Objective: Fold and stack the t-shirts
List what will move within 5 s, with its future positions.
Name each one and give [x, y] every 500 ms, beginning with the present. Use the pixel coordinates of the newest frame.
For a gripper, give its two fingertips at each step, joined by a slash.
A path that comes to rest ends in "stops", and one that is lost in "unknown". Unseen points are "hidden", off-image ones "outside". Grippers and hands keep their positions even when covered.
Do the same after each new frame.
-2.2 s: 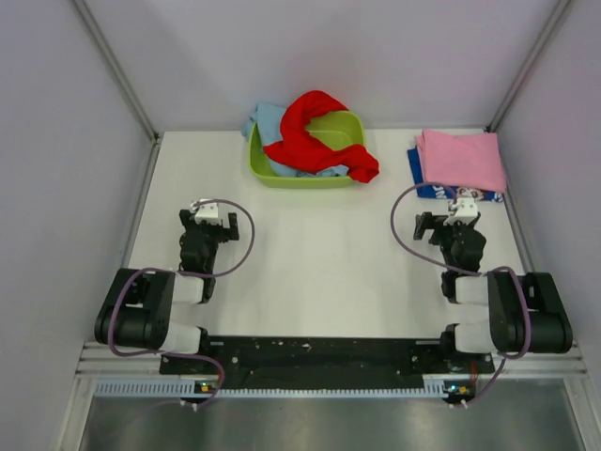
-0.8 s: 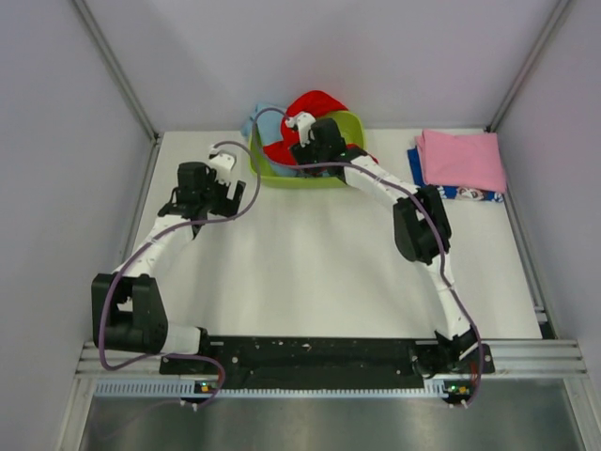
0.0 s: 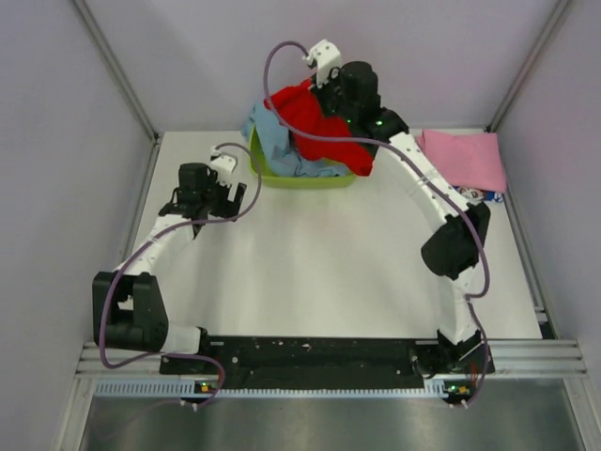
red t-shirt with bear print: [321, 130] [314, 161] [296, 269] [304, 271] [302, 273] [307, 251] [312, 222] [304, 230] [291, 272] [294, 270] [304, 262]
robot's left gripper: [211, 195]/[238, 206] [181, 172]/[214, 182] [174, 177]/[207, 191] [221, 224]/[241, 244] [253, 270]/[261, 294] [259, 281]/[259, 281] [204, 192]/[204, 192] [221, 254]/[221, 254] [227, 271]/[232, 299] [233, 268]/[241, 292] [243, 278]/[248, 299]
robot's right gripper: [313, 93]/[314, 92] [291, 109]/[292, 107] [319, 213]/[320, 206] [331, 218]/[354, 207] [314, 256]/[330, 244] [337, 214]/[338, 214] [391, 171]/[392, 170] [373, 193]/[374, 193] [349, 296]/[350, 293] [379, 237]/[380, 237] [395, 191]/[414, 195]

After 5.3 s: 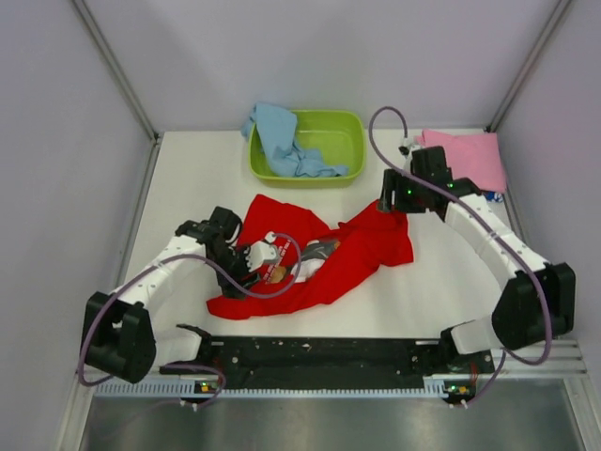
red t-shirt with bear print: [310, 257] [310, 257] [310, 257] [312, 256] [313, 256] [324, 242] [365, 192] [389, 203] [343, 246] stops
robot's left gripper: [240, 282]/[244, 298] [216, 289]/[222, 309] [220, 304]/[220, 304] [221, 275]/[221, 275] [221, 281]/[221, 281] [218, 278]/[218, 278] [180, 201]/[180, 201] [194, 241]/[194, 241] [206, 252]/[206, 252] [207, 240]/[207, 240] [209, 234]/[209, 234]
robot's right gripper: [380, 207]/[400, 207] [380, 221]/[398, 221] [383, 217]/[384, 217] [391, 191]/[401, 190] [386, 221]/[388, 221] [391, 161]/[392, 161] [446, 80]/[448, 79] [462, 44]/[463, 44] [392, 139]/[409, 138] [322, 267]/[328, 247] [332, 328]/[333, 312]

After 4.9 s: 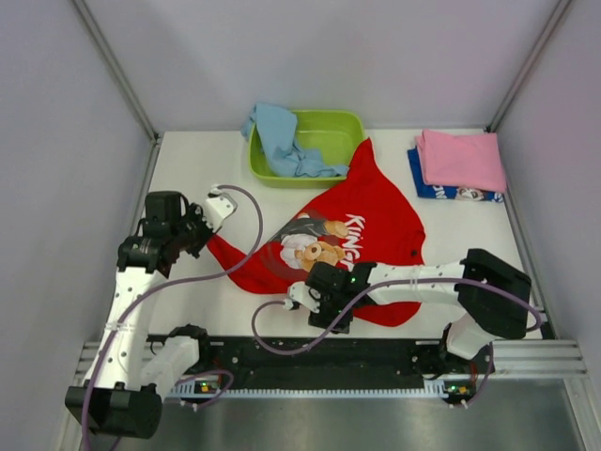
red t-shirt with bear print: [340, 246] [341, 244] [343, 240] [344, 238] [340, 231] [312, 226] [296, 216] [303, 222] [291, 195] [304, 213] [307, 255]
robot's left gripper: [208, 234]/[208, 234] [209, 232]/[209, 232] [207, 231]/[207, 231] [207, 232]/[207, 232] [206, 232]/[206, 232] [190, 220]/[190, 220] [140, 178]/[140, 178] [104, 182]/[104, 182] [133, 136]/[133, 136] [124, 165]/[124, 165] [165, 276]/[165, 276]
robot's right gripper: [333, 330]/[334, 315] [335, 311]/[340, 294] [339, 298]/[347, 282] [340, 299]/[347, 285] [342, 284]/[350, 274] [349, 271]/[350, 270] [391, 187]/[392, 185] [450, 148]/[452, 147] [431, 74]/[432, 73] [485, 162]/[486, 161] [396, 285]/[396, 285]

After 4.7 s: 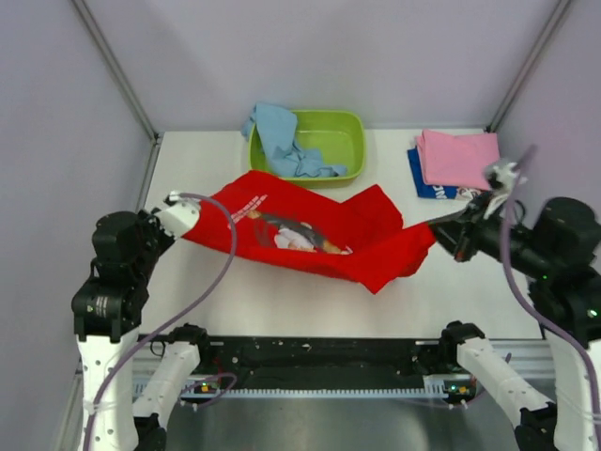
red t-shirt with bear print: [315, 230] [303, 268] [302, 269] [302, 268] [302, 266] [302, 266] [302, 262] [300, 251] [295, 245] stops
robot's left gripper: [147, 223]/[147, 223] [168, 294]/[168, 294] [180, 278]/[180, 278] [185, 264]/[185, 264] [186, 260]/[191, 266] [197, 204]/[215, 217] [209, 209]/[229, 216] [213, 214]/[213, 214] [196, 211]/[210, 215] [225, 197]/[241, 209] [334, 240]/[338, 263]
robot's right gripper: [423, 221]/[423, 220] [390, 307]/[390, 307] [389, 297]/[389, 297] [401, 279]/[401, 280] [401, 277]/[402, 277] [393, 233]/[411, 241] [382, 220]/[385, 222] [383, 184]/[384, 184] [384, 188]/[406, 196] [390, 253]/[416, 264] [395, 279]/[400, 283]

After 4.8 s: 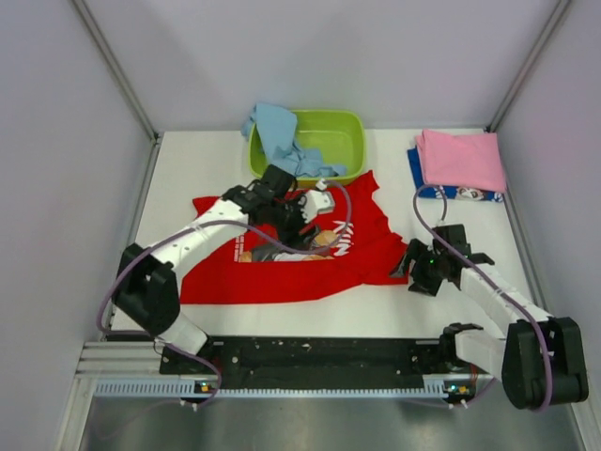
robot's left gripper: [302, 230]/[310, 250] [362, 251]/[361, 274] [373, 272]/[366, 295] [374, 293]/[373, 295] [363, 265]/[363, 265] [352, 256]/[352, 256] [342, 242]/[349, 260] [238, 238]/[248, 250] [195, 258]/[209, 270] [198, 268]/[205, 274] [199, 272]/[199, 272]
robot's right gripper: [391, 275]/[409, 287] [400, 283]/[401, 284] [401, 299]/[402, 300] [402, 304]/[403, 305] [405, 311]/[406, 312] [405, 312]/[406, 313] [408, 256]/[425, 265] [393, 260]/[406, 262] [389, 256]/[399, 257] [385, 252]/[392, 252] [397, 239]/[398, 239]

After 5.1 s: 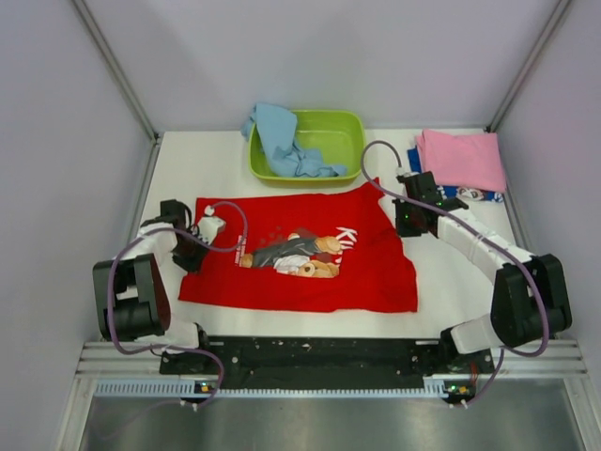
red t-shirt with bear print: [299, 252] [295, 251] [295, 251] [295, 252] [288, 267] [288, 272] [289, 276] stops
robot's left gripper: [198, 272]/[198, 272] [193, 274]/[193, 274] [175, 268]/[195, 279] [179, 289]/[196, 297] [183, 301]/[183, 301] [168, 298]/[185, 310] [179, 227]/[199, 233] [190, 231]/[199, 233] [194, 233]/[194, 233] [192, 233]/[199, 234] [180, 203]/[194, 211]
robot's right gripper: [397, 233]/[398, 233] [390, 231]/[398, 230] [387, 253]/[415, 258] [394, 305]/[407, 313] [398, 327]/[399, 328] [391, 310]/[413, 332] [369, 226]/[391, 231] [373, 238]/[374, 239] [392, 248]/[393, 249] [395, 244]/[407, 251] [371, 181]/[392, 189]

